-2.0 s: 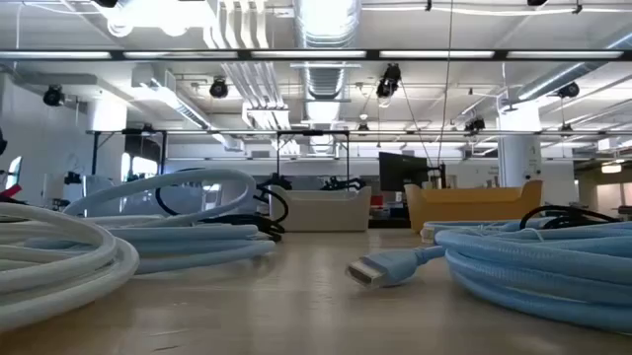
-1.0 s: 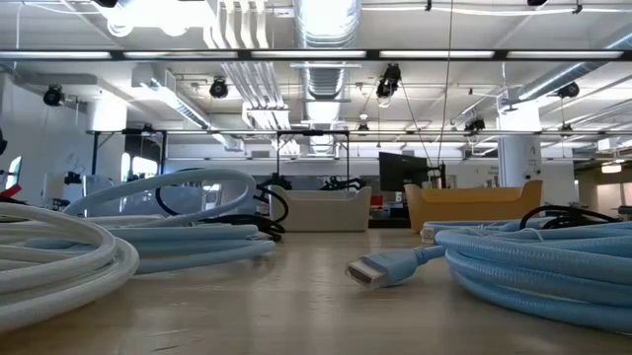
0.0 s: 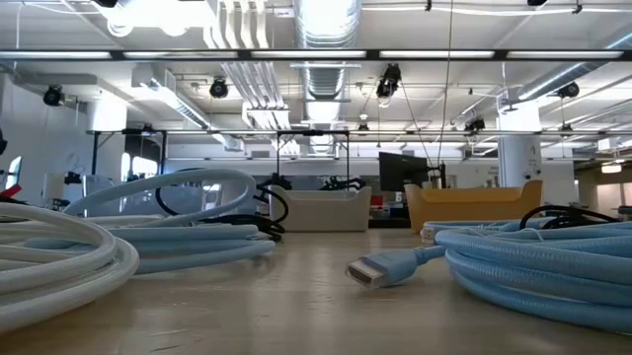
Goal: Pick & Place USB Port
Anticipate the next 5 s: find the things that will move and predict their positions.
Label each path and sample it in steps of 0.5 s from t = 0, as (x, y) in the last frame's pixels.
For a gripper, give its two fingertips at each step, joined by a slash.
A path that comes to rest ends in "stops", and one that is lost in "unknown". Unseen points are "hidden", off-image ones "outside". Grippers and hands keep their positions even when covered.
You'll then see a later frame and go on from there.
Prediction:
robot's left gripper: outside outside outside outside outside outside outside outside outside outside (202, 20)/(200, 17)
robot's right gripper: outside outside outside outside outside outside outside outside outside outside (454, 12)/(454, 13)

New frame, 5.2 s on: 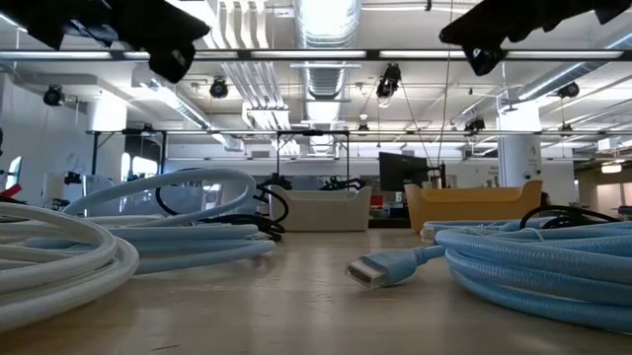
coiled light blue cable: (491, 233) (491, 233) (491, 233) (491, 233) (492, 233) (494, 233) (493, 213) (473, 147) (470, 130) (489, 165) (481, 202)
robot's left gripper: (209, 36)/(207, 33) (223, 52)/(217, 42) (222, 59)/(216, 48) (222, 61)/(216, 50) stops
robot's right gripper: (441, 38)/(441, 39) (400, 48)/(399, 50) (397, 68)/(393, 74) (449, 158)/(443, 162) (527, 201)/(513, 202) (563, 245)/(542, 241) (551, 235)/(550, 235) (482, 141)/(482, 141) (486, 133)/(486, 132) (494, 152)/(494, 151) (487, 154)/(487, 148)

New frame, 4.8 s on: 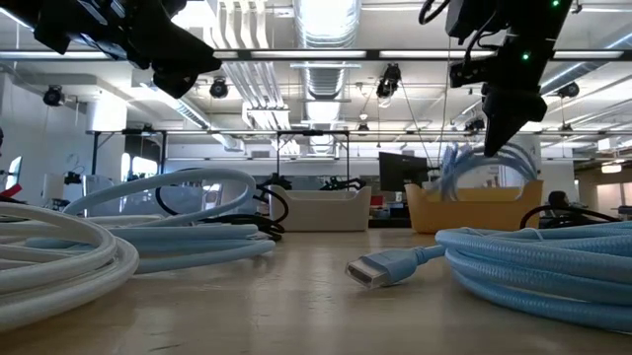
coiled light blue cable: (485, 176) (481, 202) stops
coiled light blue cable: (538, 274) (538, 274) (538, 274) (538, 273) (542, 259) (542, 241) (476, 178) (440, 140) (475, 170) (485, 183) (479, 183)
robot's right gripper: (487, 154)/(487, 149) (477, 151)/(479, 144) (449, 139)/(449, 142) (461, 132)/(435, 148) (523, 248)/(479, 249) (493, 240)/(484, 240) (393, 128)/(393, 128) (456, 124)/(459, 123) (491, 167)/(496, 165) (493, 175)/(502, 170) (467, 154)/(477, 150)

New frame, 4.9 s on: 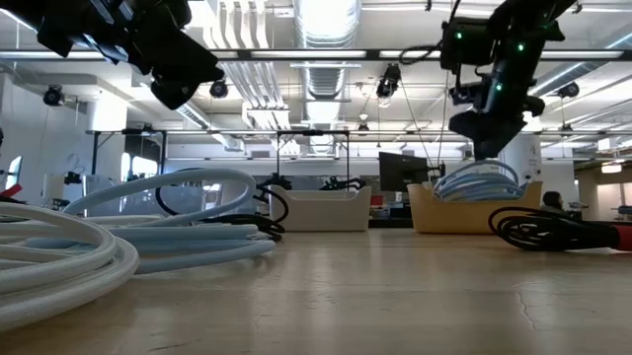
coiled light blue cable: (158, 223) (158, 223) (158, 223) (159, 223) (161, 224) (220, 201) (263, 171) (275, 164) (282, 168) (288, 172) (292, 162)
coiled white cable: (51, 265) (51, 265) (51, 265) (41, 266) (32, 266) (23, 272) stops
robot's left gripper: (222, 76)/(218, 63) (229, 94)/(221, 82) (247, 146)/(234, 140) (241, 229)/(220, 239) (227, 248)/(215, 253) (269, 186)/(268, 186) (289, 139)/(289, 140) (290, 139)/(290, 140) (296, 131)/(297, 132) (300, 118)/(300, 119) (306, 104)/(306, 105)
robot's right gripper: (478, 162)/(489, 157) (420, 133)/(426, 136) (403, 108)/(404, 117) (400, 140)/(400, 146) (376, 158)/(375, 166) (350, 128)/(351, 143) (319, 84)/(322, 101) (313, 95)/(316, 112) (299, 110)/(305, 123) (312, 131)/(319, 139) (313, 132)/(319, 137)

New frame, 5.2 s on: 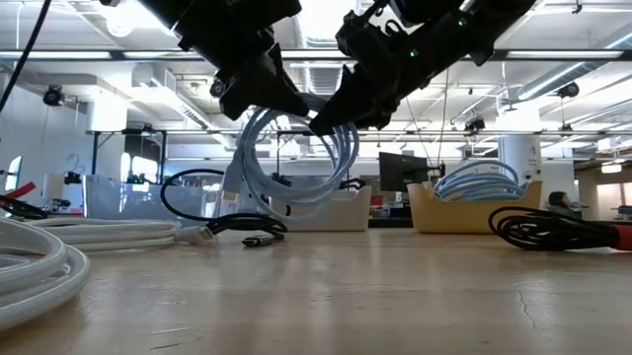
coiled light blue cable: (293, 158) (343, 130) (393, 101) (425, 113) (453, 136) (468, 155) (464, 170) (463, 172) stops
robot's right gripper: (313, 132)/(317, 136) (339, 137)/(339, 137) (406, 82)/(407, 82) (479, 91)/(479, 92) (488, 124)/(489, 123) (484, 135)/(490, 132) (472, 116)/(480, 113) (492, 143)/(493, 142) (487, 168)/(487, 168) (479, 163)/(479, 163) (465, 148)/(465, 148)

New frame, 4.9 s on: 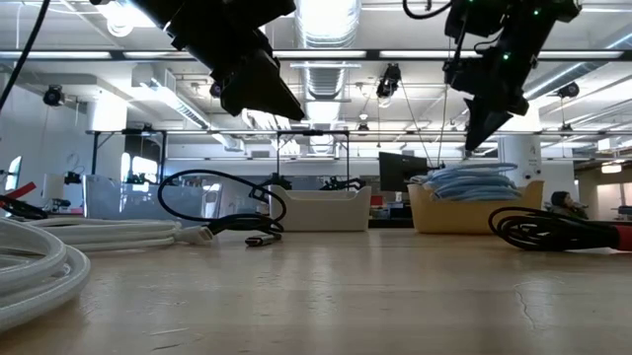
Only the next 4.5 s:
robot's left gripper: (297, 106)/(301, 113) (259, 49)/(262, 48) (227, 77)/(230, 77) (225, 83)/(228, 83) stops
robot's right gripper: (468, 149)/(468, 149) (439, 131)/(439, 131) (438, 165)/(438, 165) (428, 194)/(428, 194) (429, 175)/(429, 175) (424, 170)/(424, 170) (431, 167)/(431, 167) (475, 171)/(475, 171) (489, 166)/(489, 166) (503, 167)/(501, 170)

